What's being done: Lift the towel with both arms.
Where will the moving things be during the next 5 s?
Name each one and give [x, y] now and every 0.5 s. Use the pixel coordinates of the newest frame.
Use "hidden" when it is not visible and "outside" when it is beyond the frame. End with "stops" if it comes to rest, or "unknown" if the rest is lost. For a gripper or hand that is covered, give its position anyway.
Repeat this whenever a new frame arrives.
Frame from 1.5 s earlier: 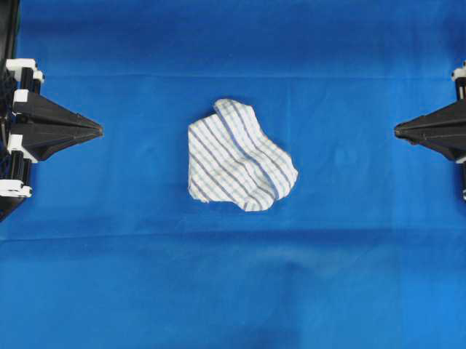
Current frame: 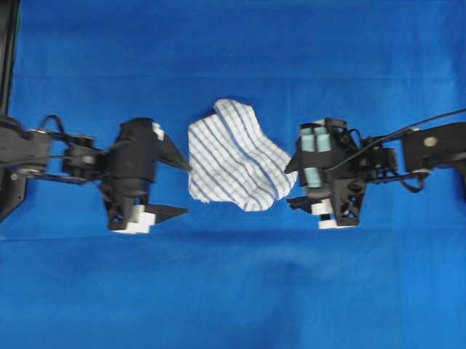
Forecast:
blue-striped white towel: [238, 159] [238, 159] [237, 159] [237, 159] [231, 155] [222, 128] [226, 121] [233, 133] [248, 165] [252, 172] [252, 172]
robot's left gripper: [182, 188] [204, 199] [204, 199] [199, 194] [199, 168] [164, 120] [163, 101] [165, 106] [160, 108] [189, 141] [209, 167]
robot's right gripper: [295, 184] [283, 190] [281, 190] [279, 184] [276, 164] [293, 118] [310, 97] [310, 97] [311, 96] [313, 135] [303, 198]

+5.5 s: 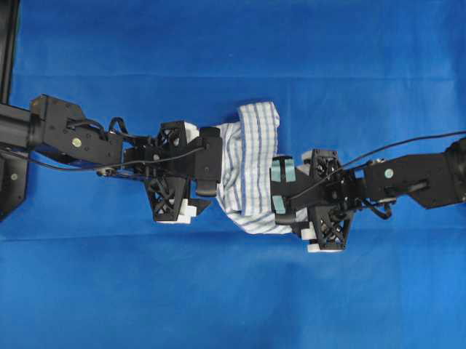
blue-striped white towel: [252, 172] [252, 172] [249, 169] [246, 161] [240, 142] [233, 123] [229, 111] [231, 129] [234, 158] stops
robot's left gripper: [210, 182] [210, 183] [209, 176] [208, 158] [178, 114] [159, 88] [158, 88] [157, 98] [174, 123] [193, 162] [200, 181]
robot's right gripper: [296, 210] [294, 212] [291, 211] [287, 187] [294, 119] [296, 76] [297, 76] [294, 75] [292, 108] [287, 154] [285, 164]

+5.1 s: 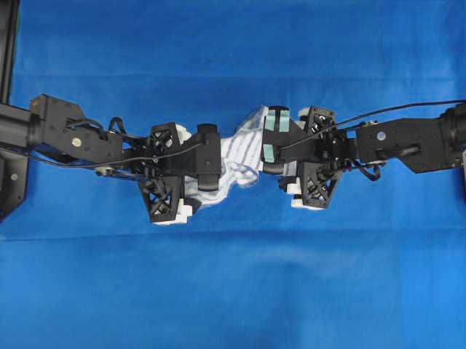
blue-striped white towel: [234, 158] [234, 157] [234, 156] [230, 136] [227, 119] [226, 115] [225, 117] [226, 139] [228, 168] stops
robot's left gripper: [200, 183] [199, 184] [192, 176] [179, 147] [154, 116] [151, 108] [153, 109] [152, 108] [170, 143] [184, 191] [188, 206]
robot's right gripper: [286, 165] [285, 166] [285, 162] [294, 122] [314, 89] [321, 91] [321, 91] [322, 85] [307, 121] [295, 171] [287, 188]

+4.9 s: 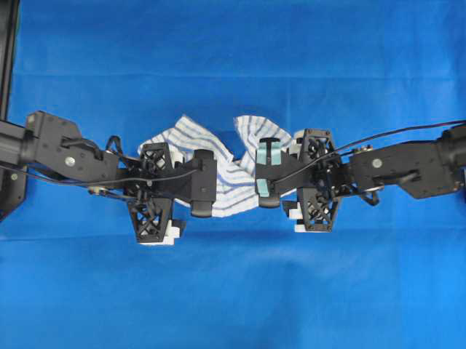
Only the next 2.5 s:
blue-striped white towel: [228, 168] [228, 167] [230, 164] [230, 151] [231, 131] [232, 110]
robot's left gripper: [186, 205] [188, 204] [179, 196] [176, 168] [163, 115] [154, 92]
robot's right gripper: [288, 187] [284, 188] [283, 183] [291, 144] [314, 97] [334, 78]

